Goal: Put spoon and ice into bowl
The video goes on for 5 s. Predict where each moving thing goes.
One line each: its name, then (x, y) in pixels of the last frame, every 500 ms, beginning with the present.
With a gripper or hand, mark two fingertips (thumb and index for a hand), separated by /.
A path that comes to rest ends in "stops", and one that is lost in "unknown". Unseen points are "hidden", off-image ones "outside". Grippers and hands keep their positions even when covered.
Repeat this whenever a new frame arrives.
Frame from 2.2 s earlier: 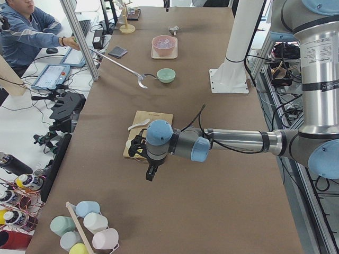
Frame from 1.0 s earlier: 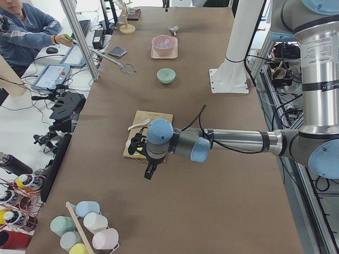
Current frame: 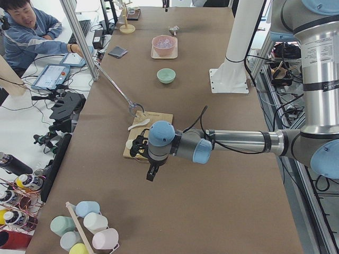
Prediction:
white spoon: (139, 124) (142, 125) (145, 125) (147, 125) stops
green-handled reacher tool: (112, 83) (116, 85) (119, 86) (95, 56) (63, 18) (61, 17) (62, 22) (63, 25) stops
hand on the left: (82, 49)/(84, 54) (83, 50)/(84, 55) (83, 51)/(85, 55) (68, 42)/(70, 46) (48, 30)/(52, 35) (44, 33)/(47, 38) (43, 38)/(44, 43) (43, 41)/(43, 45) (44, 42)/(42, 46) (42, 45)/(41, 49) (40, 48)/(39, 53)
hand on the right: (48, 36)/(51, 40) (48, 36)/(52, 40) (49, 36)/(52, 41) (48, 37)/(51, 42) (47, 38)/(48, 42) (48, 33)/(50, 36) (48, 27)/(52, 30) (54, 23)/(58, 26) (63, 20)/(67, 23) stops
robot's left gripper: (152, 176)/(160, 159) (152, 177)/(160, 160) (152, 177)/(160, 159) (153, 176)/(160, 159) (153, 177)/(160, 160) (149, 172)/(155, 155) (137, 149)/(143, 133) (141, 127)/(142, 113) (148, 124)/(148, 113) (149, 127)/(148, 119) (149, 128)/(148, 123)
robot's right gripper: (167, 11)/(164, 8) (167, 11)/(164, 7) (167, 11)/(164, 7) (167, 11)/(164, 7) (166, 10)/(164, 6) (165, 9)/(163, 6) (161, 13)/(159, 9) (160, 20)/(158, 15) (160, 25)/(159, 20) stops

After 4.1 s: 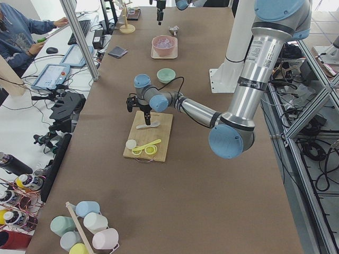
white spoon: (149, 125) (149, 125) (149, 126) (149, 123) (148, 113) (151, 95) (158, 72) (160, 72) (162, 73) stops
hand on the left: (45, 42)/(42, 47) (42, 46)/(41, 50) (39, 49)/(39, 53) (37, 51)/(38, 56) (38, 52)/(39, 56) stops
robot's left gripper: (149, 125)/(148, 115) (149, 128)/(148, 120) (149, 128)/(148, 124) (148, 127)/(148, 125) (147, 119)/(147, 118) (149, 90)/(149, 90) (158, 73)/(157, 72) (160, 70)/(160, 69) (159, 74)/(158, 68) (153, 79)/(152, 68) (148, 83)/(148, 72)
robot's right gripper: (160, 25)/(159, 21) (160, 26)/(159, 22) (161, 26)/(159, 22) (161, 26)/(159, 22) (160, 25)/(159, 22) (161, 28)/(160, 24) (163, 32)/(161, 27) (164, 33)/(162, 29) (165, 35)/(163, 31) (167, 40)/(164, 36) (168, 41)/(164, 39)

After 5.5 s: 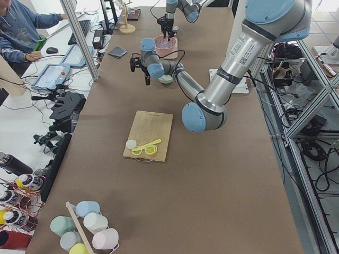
clear ice cube: (166, 42) (166, 42) (166, 42) (165, 41) (164, 41) (167, 50) (170, 61) (171, 70) (169, 74) (167, 78) (167, 78)
hand on the left: (40, 52)/(41, 56) (40, 52)/(41, 56) (38, 49)/(39, 53) (31, 42)/(33, 45) (24, 35)/(27, 36) outside outside outside outside outside outside
robot's left gripper: (147, 85)/(147, 74) (147, 86)/(147, 75) (147, 86)/(147, 75) (146, 85)/(146, 74) (139, 89)/(141, 77) (134, 106)/(137, 94) (132, 114)/(135, 101) (130, 117)/(134, 104) (125, 137)/(132, 123) (133, 166)/(141, 149) (144, 178)/(151, 161)
robot's right gripper: (169, 41)/(165, 38) (169, 42)/(165, 39) (168, 42)/(165, 40) (167, 41)/(165, 39) (165, 41)/(163, 40) (165, 60)/(164, 59) (169, 69)/(168, 68) (168, 63)/(165, 58) (158, 36)/(155, 32) (161, 15)/(157, 11) (165, 8)/(162, 3)

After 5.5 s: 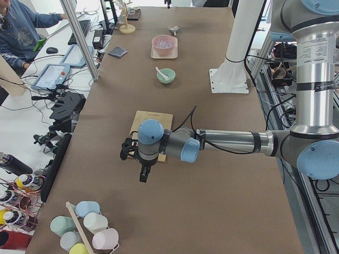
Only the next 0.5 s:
hand on the left: (29, 64)/(30, 68) (16, 31)/(17, 29)

